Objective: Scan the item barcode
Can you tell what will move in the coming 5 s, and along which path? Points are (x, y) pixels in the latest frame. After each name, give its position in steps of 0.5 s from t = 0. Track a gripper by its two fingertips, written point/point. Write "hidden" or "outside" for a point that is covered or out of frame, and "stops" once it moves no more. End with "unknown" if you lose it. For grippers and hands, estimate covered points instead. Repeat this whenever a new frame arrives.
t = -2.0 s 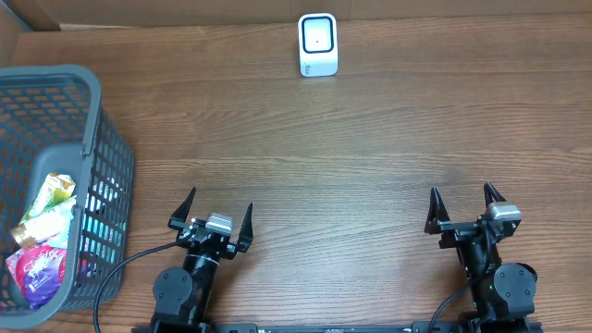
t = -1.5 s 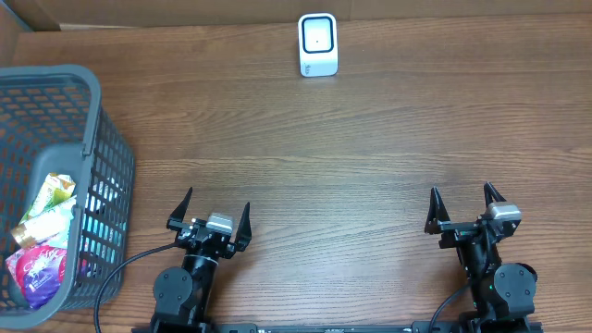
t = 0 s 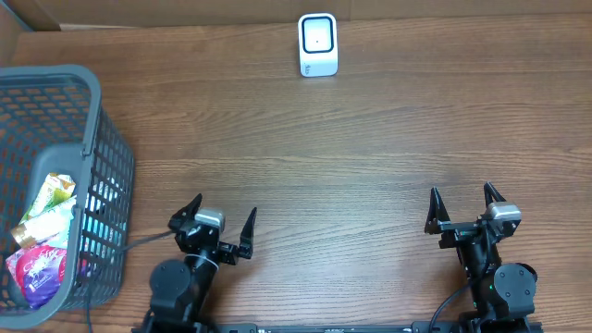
white tube with gold cap: (50, 220) hidden hidden hidden hidden (50, 220) (50, 220) (50, 220) (50, 216) (52, 192) (47, 169)
purple and pink pack: (43, 271) hidden hidden hidden hidden (43, 271) (43, 271) (43, 271) (43, 270) (47, 263) (48, 257)
teal packet: (78, 233) (78, 233) (78, 233) (78, 233) (78, 233) (78, 233) (78, 233) (79, 233) (84, 230) (88, 224) (94, 216)
robot's left gripper: (202, 196)/(249, 208) (191, 160)/(245, 171) (190, 132)/(244, 133) outside/(36, 132) outside (28, 231)/(30, 185) (53, 244)/(53, 204) (40, 250)/(36, 213) (49, 243)/(48, 231) (46, 229)/(46, 225) outside

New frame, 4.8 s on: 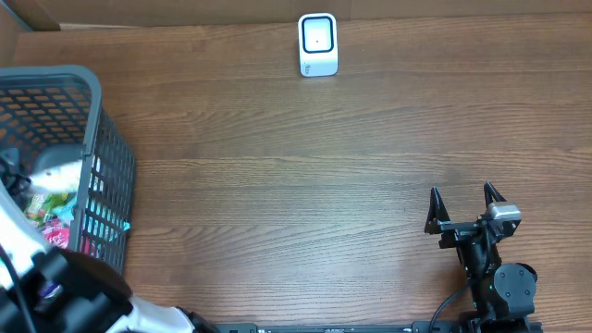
white tube with gold cap: (54, 179) (39, 144) (92, 99) (159, 96) (207, 111) (255, 126) (275, 132) stops
robot's left gripper: (15, 194)/(15, 190) outside (36, 93)/(36, 88) (220, 95)/(223, 91) (290, 133)/(293, 131) (305, 156)/(308, 154) (235, 109)/(275, 87) (57, 175)/(97, 120) (28, 235)/(46, 176) (57, 238)/(71, 191) (67, 253)/(82, 211)

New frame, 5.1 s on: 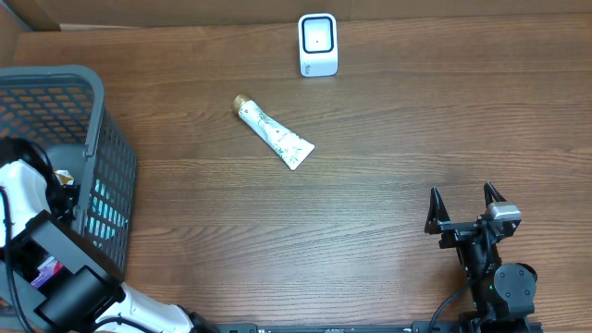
purple and pink pack: (47, 256) (47, 256) (47, 256) (46, 254) (31, 204) (46, 132) (168, 80) (313, 93) (366, 129) (406, 162) (390, 180)
robot's left gripper: (63, 256)/(77, 214) (44, 248)/(60, 205) (50, 255)/(68, 216) (57, 245)/(57, 244) (35, 212)/(35, 212) (22, 113)/(22, 112) (175, 72)/(175, 72) (353, 103)/(353, 103) (421, 154)/(421, 154) (411, 150)/(411, 149) (394, 179)/(394, 178)

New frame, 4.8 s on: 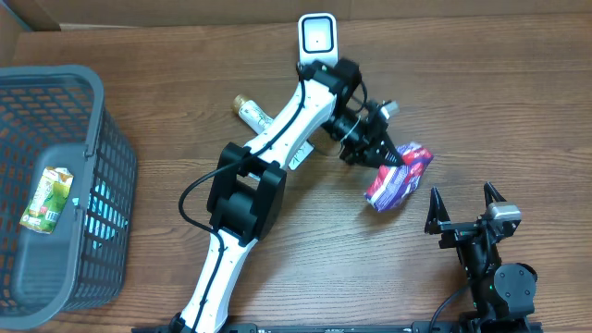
purple and pink pack: (399, 177) (377, 184) (364, 188) stops
robot's left gripper: (402, 167)/(402, 167) (365, 172)/(370, 168) (310, 175)/(326, 167) (286, 102)/(333, 99) (80, 91)/(135, 49) outside/(26, 90) outside outside outside outside outside

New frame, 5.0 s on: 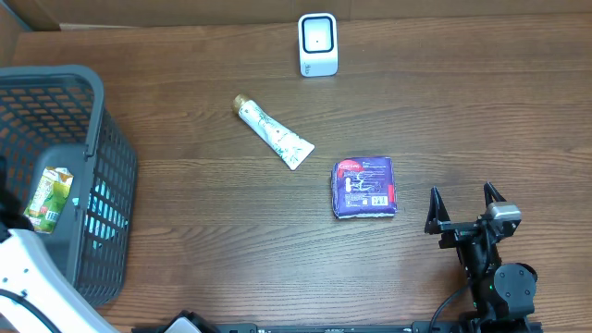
purple and pink pack: (364, 188) (364, 188) (364, 188) (364, 188) (364, 188) (364, 188) (364, 188) (365, 188) (372, 189) (380, 191) (380, 191)
teal packet: (98, 212) (98, 212) (98, 212) (98, 212) (80, 186) (58, 154) (43, 114) (202, 129) (312, 187) (311, 193) (311, 193)
robot's left gripper: outside (25, 231)/(39, 181) (79, 215)/(98, 179) (89, 231)/(109, 198) (95, 215)/(96, 214) (77, 187)/(77, 187) (34, 111)/(35, 111) (220, 114)/(221, 114) (301, 173)/(301, 173) (298, 183)/(303, 182) (165, 118)/(224, 93)

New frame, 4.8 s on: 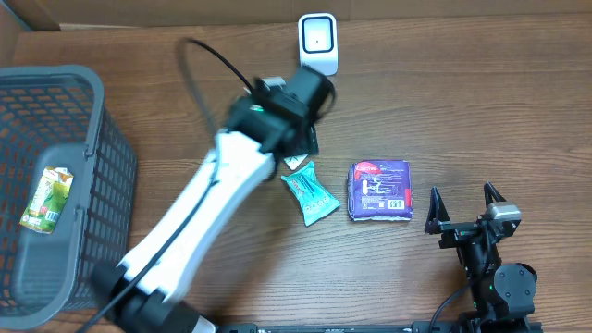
robot's left gripper: (241, 140)/(291, 132) (44, 184)/(92, 130) (17, 224)/(48, 168) outside/(37, 146) outside/(52, 150) outside/(54, 170) (25, 187)/(75, 175) (32, 189)/(79, 179) (18, 202)/(66, 188) (42, 198)/(61, 192) (49, 194)/(65, 188)

